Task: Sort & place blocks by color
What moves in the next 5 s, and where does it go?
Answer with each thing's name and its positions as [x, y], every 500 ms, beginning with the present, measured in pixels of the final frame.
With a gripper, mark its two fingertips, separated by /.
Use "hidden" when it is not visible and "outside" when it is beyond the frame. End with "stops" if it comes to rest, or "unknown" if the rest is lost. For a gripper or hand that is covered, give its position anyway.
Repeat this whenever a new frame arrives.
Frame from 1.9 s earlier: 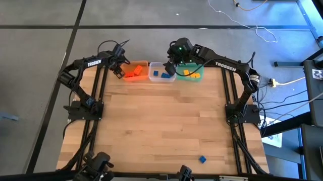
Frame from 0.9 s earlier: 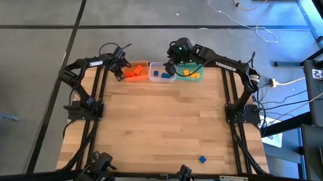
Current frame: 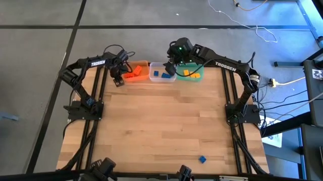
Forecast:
yellow block: hidden [120, 81] [120, 82] hidden hidden [122, 89] [122, 89] hidden [123, 90] [123, 90] hidden
robot's left gripper: [117, 79]/[119, 82] [118, 76]/[119, 80] [118, 76]/[119, 79] [117, 74]/[119, 77] [118, 76]/[119, 80] [120, 83]/[122, 86] [122, 85]/[124, 88] [121, 87]/[123, 91] [122, 87]/[124, 90] [118, 87]/[120, 89] [118, 89]/[120, 92]

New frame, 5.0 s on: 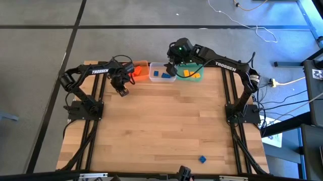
yellow block: hidden hidden hidden hidden hidden [124, 90] [124, 90] [124, 90] hidden hidden [150, 81]
robot's left gripper: [118, 89]/[120, 92] [120, 91]/[122, 94] [122, 93]/[124, 95] [124, 93]/[126, 95] [125, 90]/[128, 93] [123, 86]/[126, 91] [124, 85]/[127, 91] [124, 86]/[127, 91] [125, 90]/[127, 92] [133, 91]/[135, 94] [148, 82]/[149, 85]
robot's right gripper: [164, 65]/[168, 57] [163, 71]/[164, 63] stops

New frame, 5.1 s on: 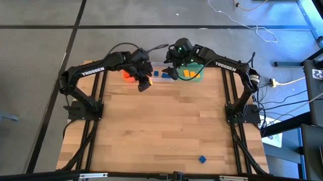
yellow block: [150, 81] [149, 77] [151, 76] [155, 75] [156, 75] [157, 75] [158, 75] [160, 71] [165, 65] hidden hidden
robot's left gripper: [150, 81]/[151, 84] [150, 77]/[150, 80] [152, 75]/[152, 78] [156, 75]/[156, 77] [158, 74]/[157, 77] [158, 75]/[158, 77] [158, 75]/[157, 77] [157, 69]/[157, 74] [152, 60]/[153, 65] [150, 58]/[152, 63] [150, 58]/[152, 63]
robot's right gripper: [162, 71]/[164, 63] [162, 71]/[164, 63] [161, 77]/[159, 67] [159, 81]/[154, 71] [156, 81]/[152, 72] [155, 82]/[151, 74] [154, 80]/[152, 76] [155, 77]/[153, 73] [161, 68]/[161, 64] [185, 63]/[187, 60] [194, 67]/[196, 65]

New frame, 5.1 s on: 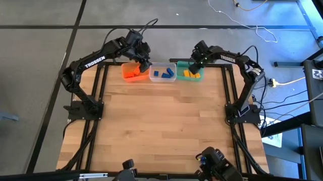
robot's left gripper: [150, 58]/[152, 63] [150, 58]/[152, 63] [150, 58]/[152, 63] [146, 63]/[148, 69] [148, 75]/[147, 81] [149, 84]/[148, 89] [147, 89]/[146, 95] [142, 93]/[140, 99] [140, 95]/[138, 101] stops
robot's right gripper: [194, 69]/[196, 67] [193, 69]/[196, 67] [191, 71]/[193, 69] [196, 78]/[198, 75] [204, 98]/[207, 95] [213, 117]/[214, 113] [217, 134]/[218, 128] [209, 153]/[210, 145] [198, 163]/[203, 158] stops

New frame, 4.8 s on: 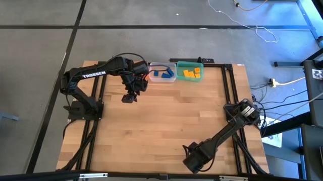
robot's left gripper: [139, 95]/[137, 101] [140, 95]/[137, 101] [139, 95]/[138, 100] [137, 87]/[137, 93] [133, 77]/[133, 83] [132, 70]/[134, 76] [133, 67]/[135, 73] [132, 67]/[135, 73] [129, 66]/[131, 70] [124, 68]/[124, 68] [103, 70]/[103, 70]
robot's right gripper: [201, 164]/[206, 160] [201, 163]/[206, 158] [199, 155]/[201, 151] [187, 131]/[189, 127] [170, 95]/[173, 91] [168, 68]/[171, 66] [166, 75]/[168, 72] [165, 76]/[169, 72] [164, 69]/[165, 67] [170, 66]/[170, 65] [192, 59]/[192, 59]

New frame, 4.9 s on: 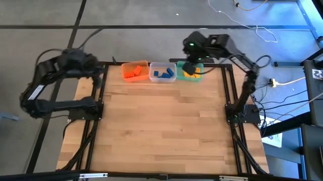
robot's left gripper: [108, 69]/[108, 69] [89, 73]/[89, 73] [96, 77]/[96, 77] [102, 77]/[102, 77] [112, 76]/[112, 76] [122, 79]/[122, 79] [126, 85]/[126, 85] [127, 87]/[127, 87] stops
robot's right gripper: [187, 60]/[187, 60] [205, 63]/[205, 63] [208, 77]/[208, 77] [219, 79]/[219, 79] [222, 85]/[222, 85] [209, 94]/[209, 94] [203, 100]/[203, 100] [202, 102]/[202, 102] stops

